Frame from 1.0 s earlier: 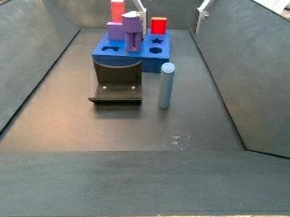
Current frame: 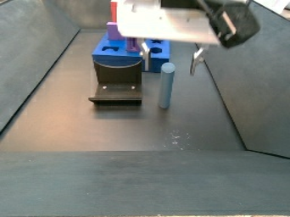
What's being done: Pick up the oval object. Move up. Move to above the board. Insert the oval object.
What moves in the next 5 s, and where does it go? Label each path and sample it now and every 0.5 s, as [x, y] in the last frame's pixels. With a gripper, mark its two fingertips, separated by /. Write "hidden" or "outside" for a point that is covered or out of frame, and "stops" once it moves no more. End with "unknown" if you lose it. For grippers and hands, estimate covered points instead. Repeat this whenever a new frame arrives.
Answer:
light blue oval peg: [166, 86] [166, 85] [165, 83] [166, 82] [167, 77] [171, 59] [183, 38] [191, 14] [177, 3] hidden hidden
gripper: [151, 68]/[189, 72] [149, 82]/[184, 87] [157, 82]/[173, 85] [158, 81]/[173, 84] [158, 76]/[174, 78] [162, 59]/[179, 62] [173, 34]/[192, 36] [181, 5]/[202, 6] outside outside outside

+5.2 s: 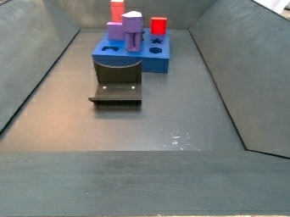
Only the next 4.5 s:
light blue oval peg: hidden hidden hidden hidden [144, 6] [142, 11] [140, 15] [140, 17] stops
gripper: outside outside outside outside outside/[144, 1] [133, 13]/[136, 17] [135, 13]/[135, 17] [137, 13]/[134, 16] [140, 12]/[135, 15] [139, 12]/[137, 16]

